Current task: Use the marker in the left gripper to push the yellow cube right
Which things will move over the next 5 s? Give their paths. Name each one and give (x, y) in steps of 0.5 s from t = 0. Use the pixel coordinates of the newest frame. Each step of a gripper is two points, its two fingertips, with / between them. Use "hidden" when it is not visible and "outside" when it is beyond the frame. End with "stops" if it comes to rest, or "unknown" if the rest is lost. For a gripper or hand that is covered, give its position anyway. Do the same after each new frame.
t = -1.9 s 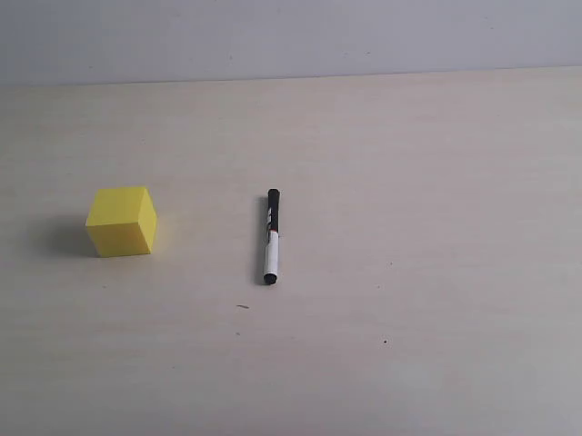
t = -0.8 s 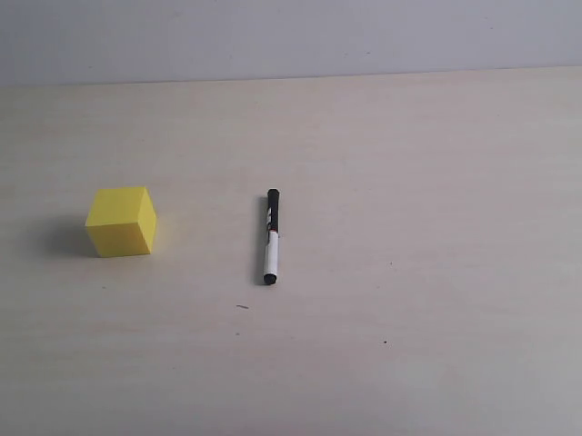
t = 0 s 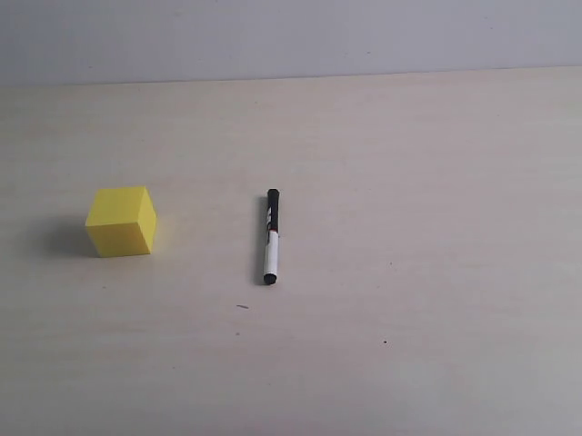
black and white marker: (272, 236) (272, 236) (272, 236) (272, 236) (272, 236) (272, 236) (272, 236) (272, 236) (272, 236) (269, 232) (276, 157)
robot's left gripper: outside (66, 132)/(66, 132) (208, 91)/(211, 92) (264, 131)/(283, 135) (251, 149)/(302, 159) (250, 180)/(306, 188) (233, 209)/(286, 216) (248, 219)/(300, 224) (245, 234)/(290, 239) (259, 238)/(274, 240) (275, 143)/(289, 151)

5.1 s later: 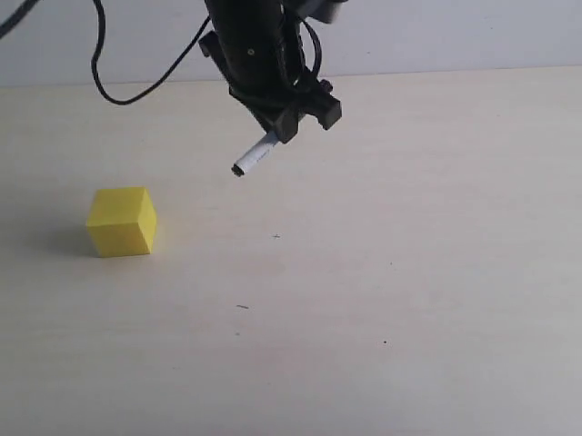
yellow cube: (121, 222) (121, 222) (121, 222) (121, 222) (121, 222) (124, 222) (139, 223) (154, 223) (154, 223) (181, 223) (198, 221)
black and white marker: (279, 133) (179, 90) (5, 138) (3, 181) (11, 202) (24, 216) (47, 222) (69, 228) (63, 222) (71, 225) (102, 222)
robot's left gripper: (274, 126)/(287, 135) (169, 88)/(176, 102) outside outside outside (18, 214)/(11, 227) (36, 221)/(29, 234) (70, 225)/(62, 237) (48, 216)/(41, 229) (88, 221)/(80, 234) (89, 222)/(84, 235)

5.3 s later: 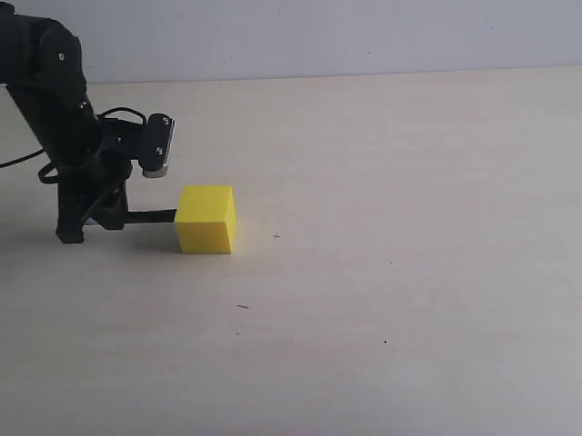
yellow cube: (206, 219) (206, 219) (229, 222) (238, 223) (250, 223) (263, 222) (270, 221) (270, 221) (270, 221) (270, 221) (277, 220)
black and white marker: (123, 218) (85, 217) (116, 216) (136, 219) (150, 227) (168, 224) (178, 214) (154, 208) (156, 210) (157, 212) (175, 219)
robot's left gripper: (120, 215)/(115, 228) (83, 213)/(77, 226) (155, 210)/(148, 223) (113, 218)/(106, 230) (171, 223)/(164, 236) (159, 222)/(154, 235) (177, 214)/(173, 227) (156, 208)/(152, 221) (159, 206)/(154, 219) (161, 211)/(155, 224) (170, 219)/(165, 232)

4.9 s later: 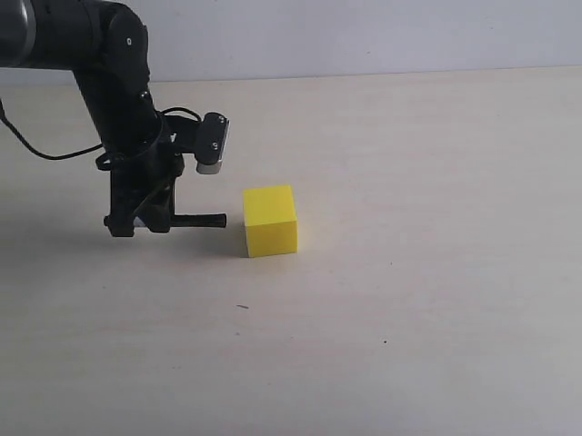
yellow cube: (270, 221) (303, 218) (309, 216) (313, 215) (322, 216) (338, 216) (354, 217) (360, 218) (360, 218) (365, 218) (384, 216)
black and white marker: (166, 221) (214, 213) (194, 199) (197, 191) (210, 196) (239, 201) (269, 206) (234, 211) (238, 212) (262, 211) (288, 209)
robot's left gripper: (166, 219)/(161, 232) (213, 211)/(208, 224) (227, 195)/(224, 209) (179, 187)/(176, 201) (230, 185)/(227, 198) (213, 186)/(209, 199) (260, 201)/(255, 214) (231, 209)/(227, 221) (235, 207)/(231, 219) (268, 207)/(264, 220) (285, 205)/(283, 219)

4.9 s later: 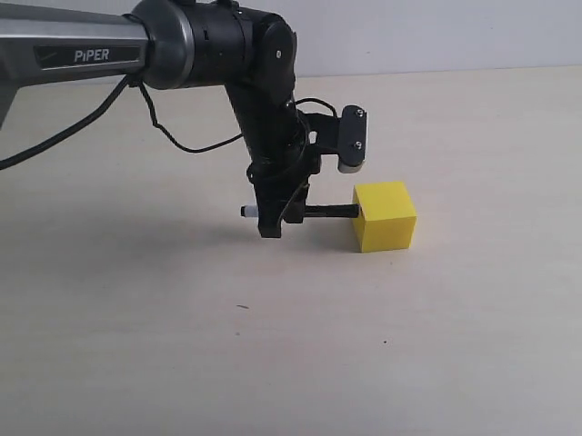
yellow cube: (384, 216) (384, 216) (388, 216) (400, 217) (415, 219) (422, 220) stops
black and white marker: (300, 211) (273, 209) (296, 216) (316, 215) (330, 209) (310, 206) (305, 196) (257, 173) (227, 195) (259, 232) (266, 238)
robot's left gripper: (299, 208)/(297, 221) (277, 211)/(276, 224) (289, 209)/(288, 222) (292, 209)/(291, 222) (316, 205)/(314, 219) (304, 201)/(302, 215) (309, 205)/(306, 219) (239, 158)/(247, 170) (213, 204)/(228, 209) (254, 233)/(270, 230) (262, 241)/(278, 238)

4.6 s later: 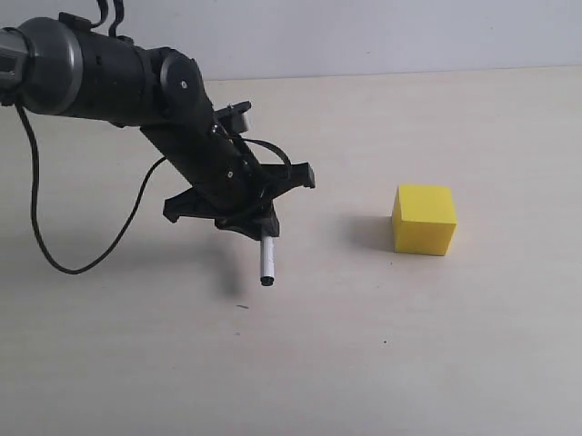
black and white marker: (266, 236) (266, 239) (267, 241) (268, 243) (269, 244) (273, 244) stops
robot's left gripper: (263, 238)/(279, 235) (262, 245)/(278, 242) (264, 243)/(280, 241) (264, 251)/(280, 248) (265, 251)/(280, 248) (260, 253)/(288, 248) (259, 253)/(290, 247) (259, 253)/(290, 248) (260, 250)/(291, 244) (262, 238)/(287, 233) (214, 152)/(215, 152)

